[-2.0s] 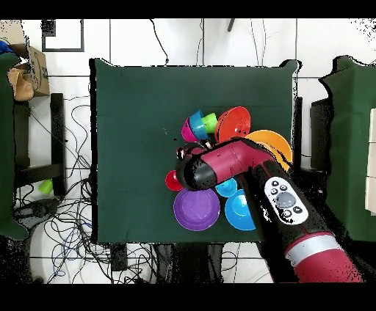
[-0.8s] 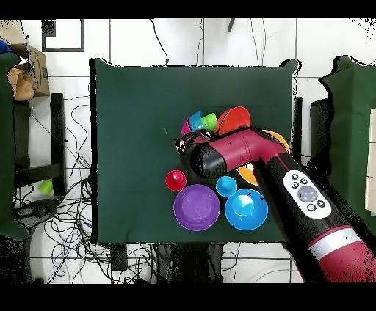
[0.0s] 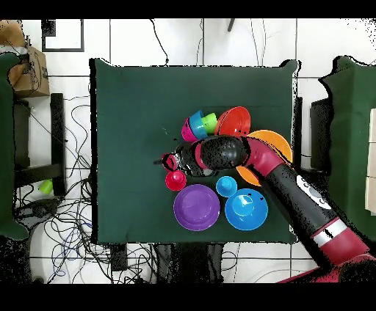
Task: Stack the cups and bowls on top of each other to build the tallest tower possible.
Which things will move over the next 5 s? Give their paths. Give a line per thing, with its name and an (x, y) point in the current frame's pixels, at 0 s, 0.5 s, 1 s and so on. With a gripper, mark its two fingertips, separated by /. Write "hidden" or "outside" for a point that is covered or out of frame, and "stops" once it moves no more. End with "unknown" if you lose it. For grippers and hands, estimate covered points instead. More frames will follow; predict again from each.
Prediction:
gripper: (156, 161)/(165, 158) (154, 159)/(164, 154) (168, 147)/(178, 141) (174, 128)/(184, 122) (170, 128)/(180, 121) (175, 132)/(183, 126) (187, 140)/(195, 133) (188, 142)/(195, 136) (191, 130)/(199, 124) (196, 120)/(203, 114) (195, 121)/(202, 114)

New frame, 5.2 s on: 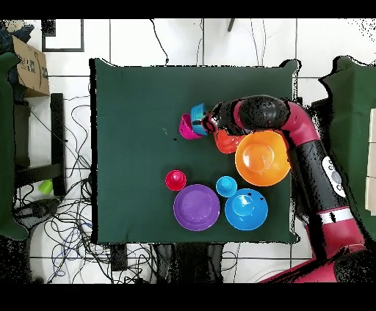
small translucent blue bowl: (199, 119) (198, 119) (197, 118) (197, 117) (193, 134) (162, 150) (152, 157) (151, 155) (152, 155) (152, 155) hidden
small magenta bowl: (190, 126) (189, 125) (187, 124) (187, 124) (183, 126) (170, 137) (176, 133) (182, 129) (182, 129) (183, 129) (178, 127)
lime green cup: hidden hidden (209, 118) (210, 117) (216, 116) (207, 118) (209, 117) (210, 116) (208, 116) (205, 117) (199, 110)
red-orange bowl: (232, 130) (232, 130) (232, 131) (232, 133) (229, 134) (229, 135) (228, 136) (227, 136) (224, 136) (223, 137) (219, 138)
gripper: (195, 121)/(202, 114) (195, 121)/(202, 114) (191, 124)/(198, 118) (191, 129)/(198, 123) (181, 142)/(187, 135) (154, 153)/(161, 144) (135, 152)/(142, 143) (140, 151)/(148, 143) (162, 142)/(169, 133) (157, 148)/(165, 139) (141, 165)/(151, 158)

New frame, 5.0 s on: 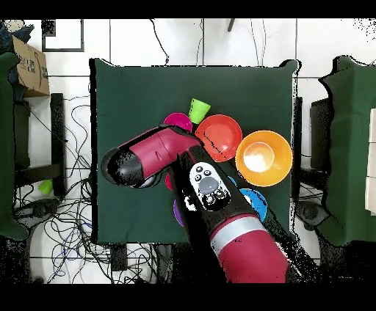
gripper: (141, 165)/(151, 158) (155, 163)/(165, 158) (163, 167)/(173, 162) (157, 173)/(167, 167) (161, 172)/(171, 167) (157, 168)/(169, 166) (150, 169)/(161, 167) (155, 163)/(166, 160) (161, 162)/(172, 160) stops

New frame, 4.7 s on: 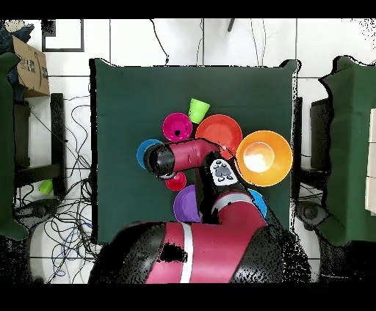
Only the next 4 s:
small translucent blue bowl: (152, 155) (152, 155) (153, 155) (152, 155) (153, 152) (163, 145) (174, 134) (174, 125) (169, 123)
gripper: (162, 161)/(172, 159) (163, 160)/(171, 158) (166, 155)/(167, 154) (165, 154)/(166, 154) (169, 148)/(169, 148) (181, 140)/(181, 140) (191, 129)/(191, 129) (189, 119)/(189, 119) (185, 117)/(185, 117)

